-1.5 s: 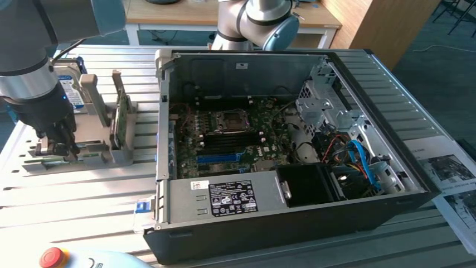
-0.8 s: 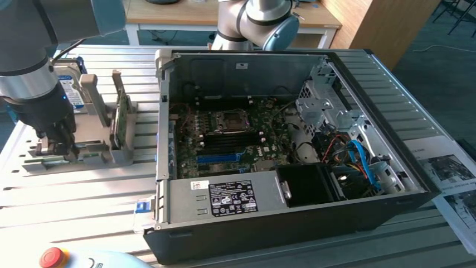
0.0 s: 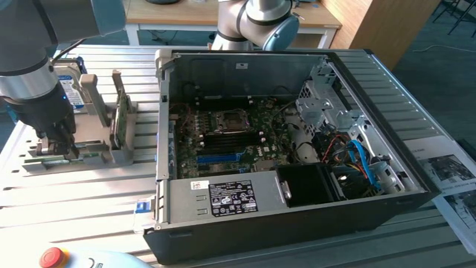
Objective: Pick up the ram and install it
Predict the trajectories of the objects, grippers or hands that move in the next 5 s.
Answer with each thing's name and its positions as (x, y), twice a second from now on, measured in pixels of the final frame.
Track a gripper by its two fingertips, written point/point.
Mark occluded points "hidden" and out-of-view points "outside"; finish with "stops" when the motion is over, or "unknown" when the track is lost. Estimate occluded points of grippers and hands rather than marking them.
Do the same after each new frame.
green RAM stick: (62, 159) (62, 159) (62, 159) (62, 159) (60, 158) (59, 156) (58, 154) (57, 152) (55, 149) (53, 146) (50, 142)
gripper: (74, 157)/(74, 158) (74, 157)/(74, 158) (74, 157)/(74, 158) (74, 157)/(74, 158) (73, 156)/(73, 156) (72, 154)/(71, 154) (70, 152)/(70, 152) (69, 149)/(69, 150) (67, 146)/(67, 147) (65, 143)/(64, 144) (62, 140)/(62, 140)

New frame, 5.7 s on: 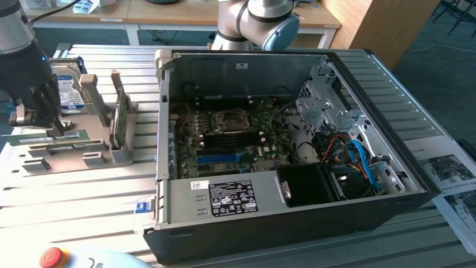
green RAM stick: (46, 137) (43, 133) (40, 128) (37, 124) (34, 119) (30, 114) (27, 108) (23, 103) (20, 99) (18, 96) (17, 95)
gripper: (59, 135)/(59, 135) (56, 130)/(56, 131) (53, 126)/(53, 126) (50, 121)/(50, 122) (47, 117)/(47, 118) (44, 112)/(44, 112) (40, 107)/(40, 107) (37, 101)/(37, 102) (34, 96)/(33, 97) (31, 93)/(31, 93) (31, 93)/(31, 93)

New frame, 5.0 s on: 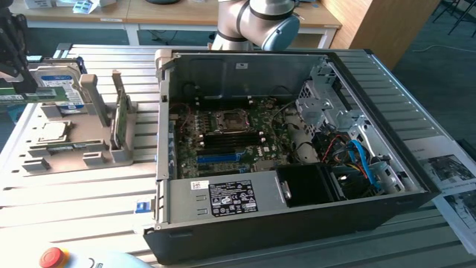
green RAM stick: (17, 95) (21, 96) (25, 96) (30, 97) (35, 97) (41, 97) (59, 98) (69, 98) (77, 99) (85, 99) (92, 99)
gripper: (31, 93)/(31, 93) (34, 93)/(33, 94) (38, 94)/(38, 94) (44, 94)/(43, 95) (50, 94)/(49, 95) (56, 95)/(56, 95) (74, 95)/(74, 96) (85, 96)/(85, 96) (92, 96)/(92, 97) (100, 96)/(99, 97) (107, 97)/(107, 97)

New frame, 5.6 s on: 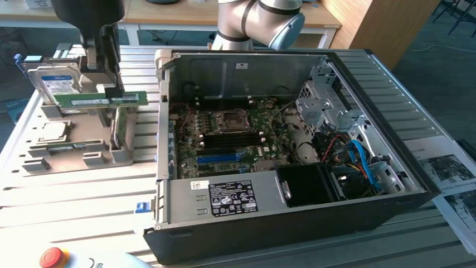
green RAM stick: (101, 100) (108, 100) (115, 100) (123, 100) (129, 100) (137, 100) (144, 101) (152, 101) (162, 101) (171, 101) (181, 102)
gripper: (115, 97)/(115, 98) (122, 97)/(122, 98) (129, 97)/(129, 98) (136, 97)/(136, 98) (143, 97)/(143, 98) (151, 98)/(151, 98) (159, 98)/(158, 99) (167, 98)/(167, 99) (176, 98)/(176, 99) (185, 98)/(185, 99) (194, 98)/(194, 99)

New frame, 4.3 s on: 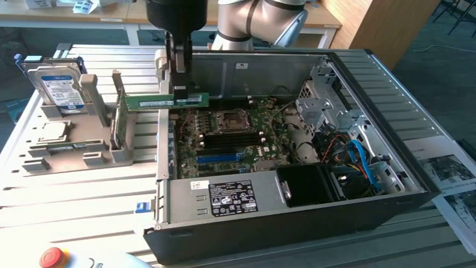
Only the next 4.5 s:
green RAM stick: (167, 101) (177, 102) (187, 102) (198, 102) (207, 102) (216, 103) (225, 103) (233, 103) (241, 103) (246, 103)
gripper: (181, 98)/(181, 99) (191, 98)/(191, 99) (200, 98)/(200, 99) (209, 99)/(210, 99) (218, 99)/(219, 99) (227, 99)/(227, 100) (236, 99)/(236, 100) (244, 99)/(244, 100) (252, 99)/(253, 100) (259, 99)/(259, 100)

